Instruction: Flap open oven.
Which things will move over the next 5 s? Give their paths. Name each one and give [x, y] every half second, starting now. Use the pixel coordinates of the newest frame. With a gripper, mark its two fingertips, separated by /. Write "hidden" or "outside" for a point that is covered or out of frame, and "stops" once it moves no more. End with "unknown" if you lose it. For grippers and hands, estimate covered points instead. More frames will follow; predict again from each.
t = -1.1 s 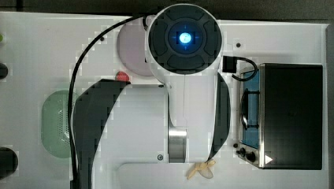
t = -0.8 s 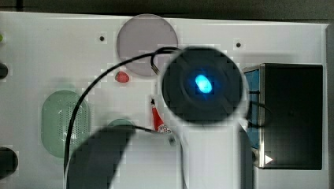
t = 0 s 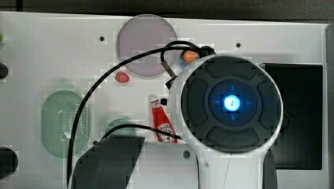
blue oven door with black handle: [251, 109] [251, 109] [251, 109] [251, 109] [251, 109] [251, 109] [251, 109] [251, 109] [245, 109] [230, 108] [222, 107]
gripper: [192, 113]/[184, 103] [202, 120]/[193, 111] [237, 123]/[227, 117] [275, 117]/[266, 114] [267, 115]/[258, 114] [259, 114]/[251, 113] [260, 111]/[251, 110] [258, 112]/[250, 111] [243, 109]/[234, 109] [220, 105]/[213, 106] [202, 114]/[196, 114]

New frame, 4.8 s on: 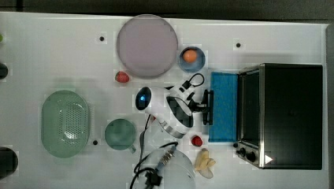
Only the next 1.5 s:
gripper: [206, 109]/[200, 110] [202, 113]/[195, 113] [196, 110]/[189, 108] [187, 95]/[180, 88]

